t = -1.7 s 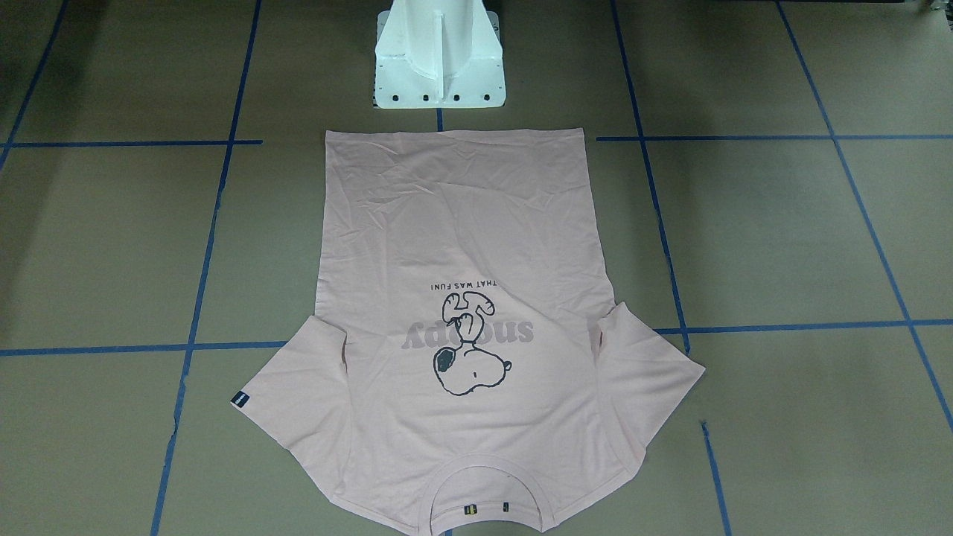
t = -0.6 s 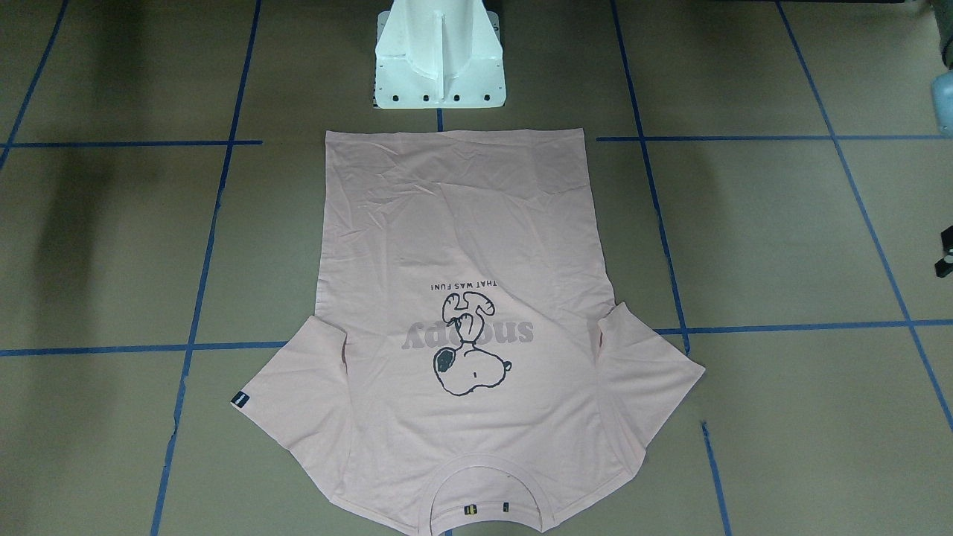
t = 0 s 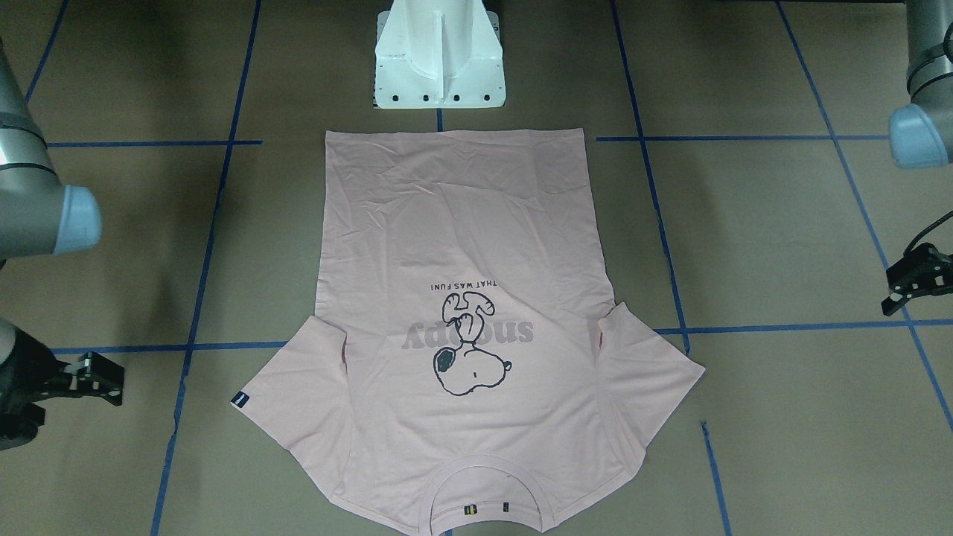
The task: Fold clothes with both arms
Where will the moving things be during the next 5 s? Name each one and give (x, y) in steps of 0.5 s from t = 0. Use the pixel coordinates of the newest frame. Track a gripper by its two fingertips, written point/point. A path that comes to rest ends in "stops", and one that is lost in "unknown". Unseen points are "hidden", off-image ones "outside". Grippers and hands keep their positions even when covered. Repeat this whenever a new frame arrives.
robot's left gripper: outside/(887, 311) (937, 346)/(868, 329) (940, 353)/(870, 336) (939, 353)/(869, 336) (939, 353)/(869, 336) (938, 353)/(869, 336) (937, 353)/(870, 337) (937, 353)/(870, 337) (937, 353)/(870, 337) (936, 355)/(867, 339) (864, 359)/(801, 350)
robot's right gripper: (115, 403)/(41, 422) (222, 407)/(160, 416) (258, 406)/(198, 414) (268, 402)/(211, 409) (263, 403)/(225, 408) (255, 408)/(253, 408) (296, 403)/(294, 403) (357, 402)/(355, 403) (395, 420)/(394, 420) (424, 413)/(389, 422) (429, 384)/(366, 388)

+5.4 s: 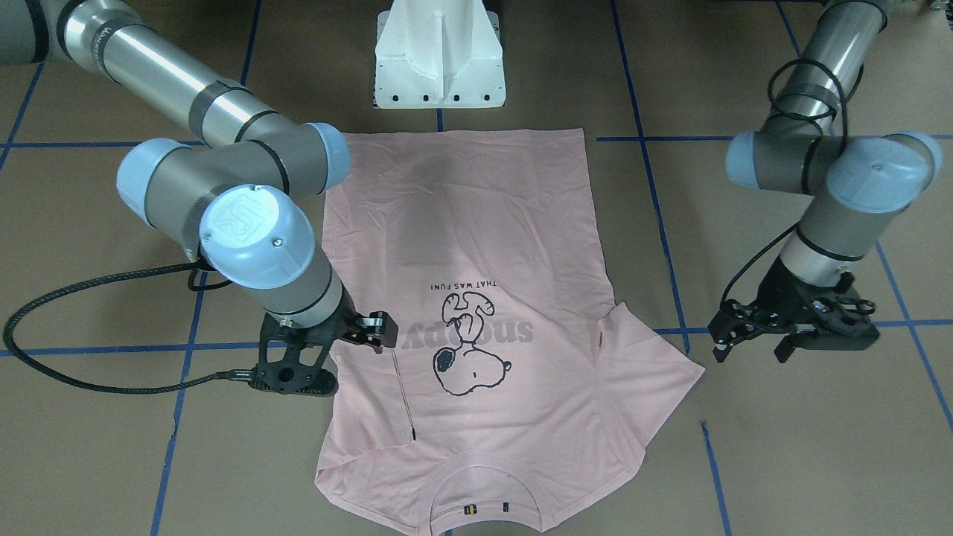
robot's left gripper: (781, 360)/(723, 358) (727, 367)/(675, 369) (718, 369)/(671, 370) (709, 372)/(676, 373) (687, 373)/(686, 373) (619, 364)/(619, 365) (532, 375)/(532, 375) (516, 372)/(516, 373) (524, 359)/(498, 365) (568, 296)/(518, 303) (631, 232)/(580, 230)
robot's right gripper: (383, 350)/(320, 346) (345, 338)/(283, 332) (341, 335)/(279, 329) (343, 335)/(281, 329) (344, 334)/(282, 328) (343, 334)/(281, 329) (335, 337)/(274, 334) (334, 338)/(274, 335) (335, 331)/(275, 329) (323, 272)/(268, 270) (329, 186)/(280, 183)

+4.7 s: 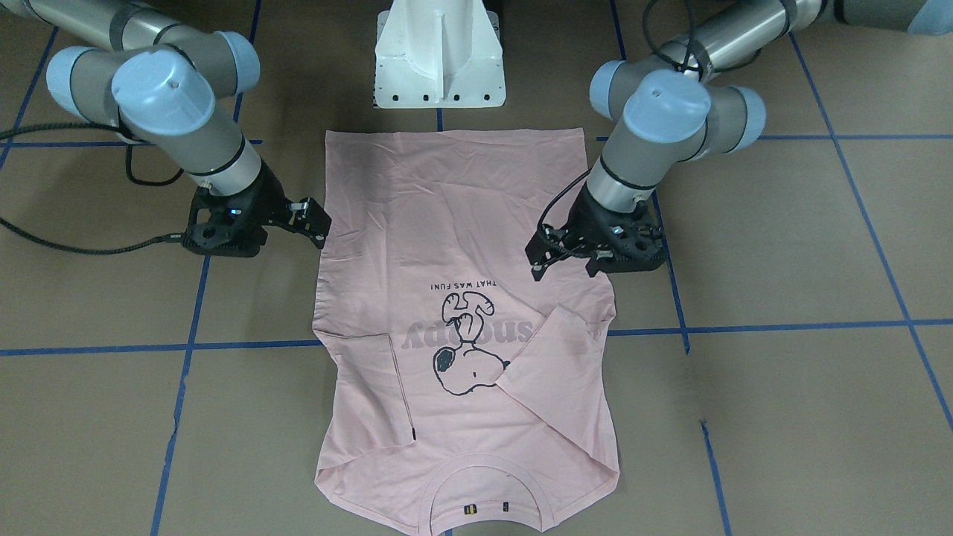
robot's left gripper: (588, 274)/(538, 277) (638, 223)/(588, 222) (643, 219)/(592, 218) (643, 218)/(592, 217) (642, 218)/(591, 217) (641, 218)/(590, 217) (648, 216)/(599, 218) (627, 171)/(586, 181) (599, 142)/(562, 155) stops
robot's right gripper: (323, 244)/(269, 241) (337, 167)/(289, 163) (357, 138)/(313, 134) (354, 145)/(310, 139) (353, 144)/(317, 140) (340, 142)/(334, 141) (341, 138)/(340, 138) stops

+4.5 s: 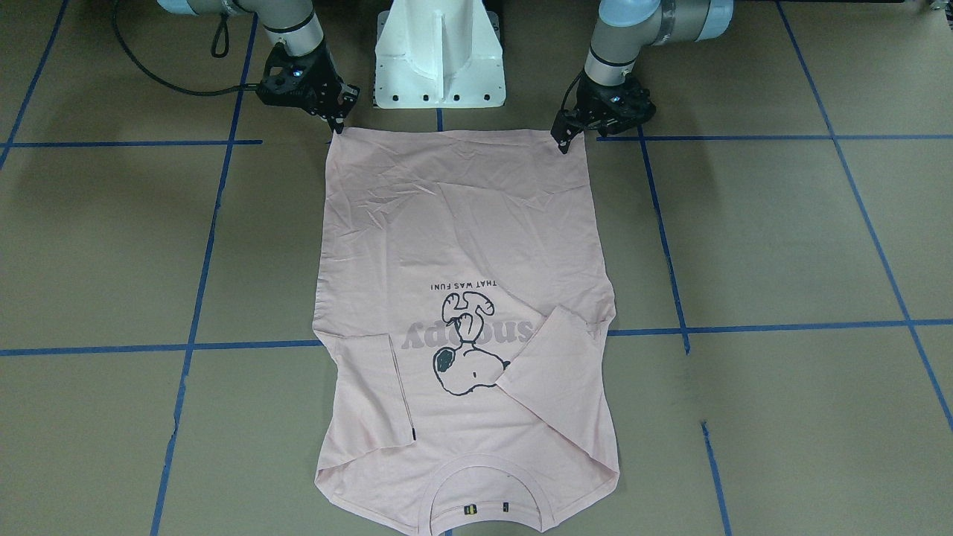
pink Snoopy T-shirt: (465, 331) (465, 330) (465, 330) (464, 326) (454, 290) (444, 254) (440, 250) (443, 280) (445, 306) stops
robot's left gripper: (599, 137)/(563, 152) (598, 135)/(563, 150) (584, 141)/(570, 147) (572, 131)/(572, 131) (565, 97)/(564, 97) (564, 62)/(563, 62) (559, 63)/(558, 63) (581, 139)/(580, 139) (612, 240)/(611, 240) (620, 316)/(619, 316) (612, 344)/(611, 344)
robot's right gripper: (341, 134)/(340, 134) (341, 134)/(341, 134) (339, 135)/(339, 135) (337, 133)/(337, 133) (321, 108)/(321, 108) (301, 51)/(300, 51) (305, 83)/(304, 83) (304, 183)/(303, 184) (295, 304)/(294, 304) (289, 379)/(288, 379) (294, 391)/(293, 391)

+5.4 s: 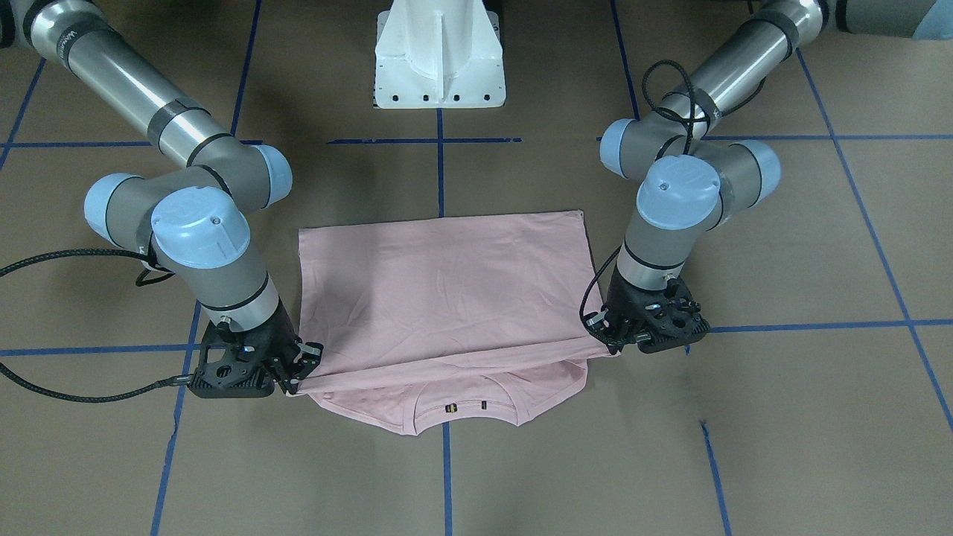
pink Snoopy T-shirt: (445, 314) (445, 314) (445, 314) (445, 314) (445, 314) (443, 312) (407, 268) (370, 225) (358, 211) (355, 208) (352, 205)
robot's left gripper: (613, 350)/(613, 350) (617, 349)/(602, 352) (629, 331)/(577, 342) (621, 313)/(569, 325) (618, 307)/(567, 319) (616, 305)/(564, 316) (608, 299)/(556, 309) (598, 290)/(546, 298) (580, 272)/(529, 279) (533, 199)/(492, 214) (513, 152)/(476, 171)
robot's right gripper: (294, 393)/(293, 393) (305, 389)/(287, 390) (323, 331)/(267, 332) (325, 255)/(278, 250) (333, 241)/(295, 237) (314, 243)/(307, 242) (298, 216)/(298, 216) (280, 118)/(280, 118) (300, 80)/(281, 78) (333, 113)/(289, 109) (330, 133)/(284, 134)

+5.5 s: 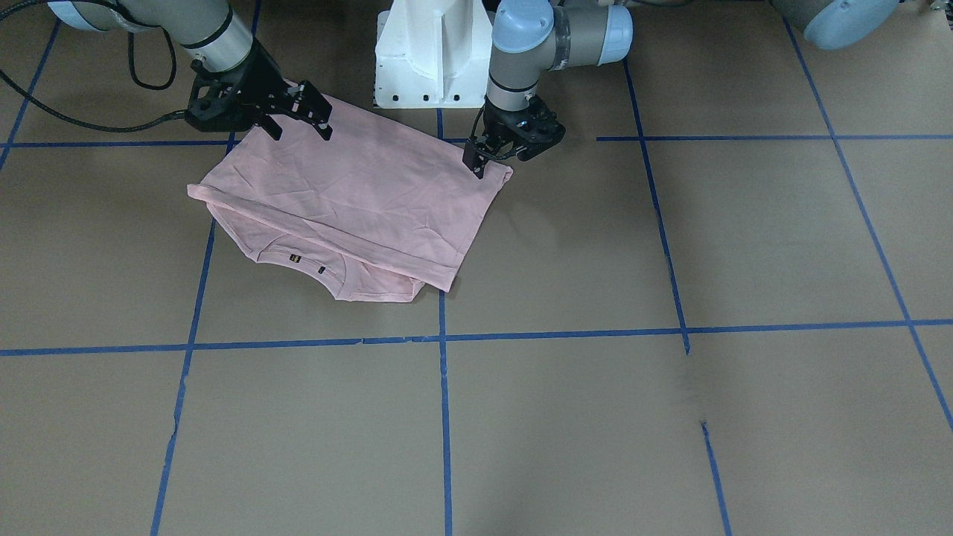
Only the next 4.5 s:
pink Snoopy T-shirt: (351, 204) (351, 204) (351, 204) (353, 205) (365, 214) (398, 241) (431, 268) (438, 281) (441, 291) (444, 302)
robot's left gripper: (515, 156)/(479, 176) (515, 163)/(483, 181) (515, 167)/(489, 183) (505, 177)/(505, 177) (525, 199)/(525, 200) (564, 258)/(563, 259) (561, 346)/(560, 347) (537, 421)/(536, 422) (556, 427)/(524, 440) (590, 335)/(544, 353)
robot's right gripper: (330, 138)/(283, 139) (330, 138)/(283, 139) (330, 138)/(284, 139) (330, 138)/(284, 139) (329, 139)/(283, 139) (325, 144)/(279, 143) (317, 157)/(271, 155) (320, 167)/(274, 163) (329, 179)/(282, 175) (329, 184)/(282, 180)

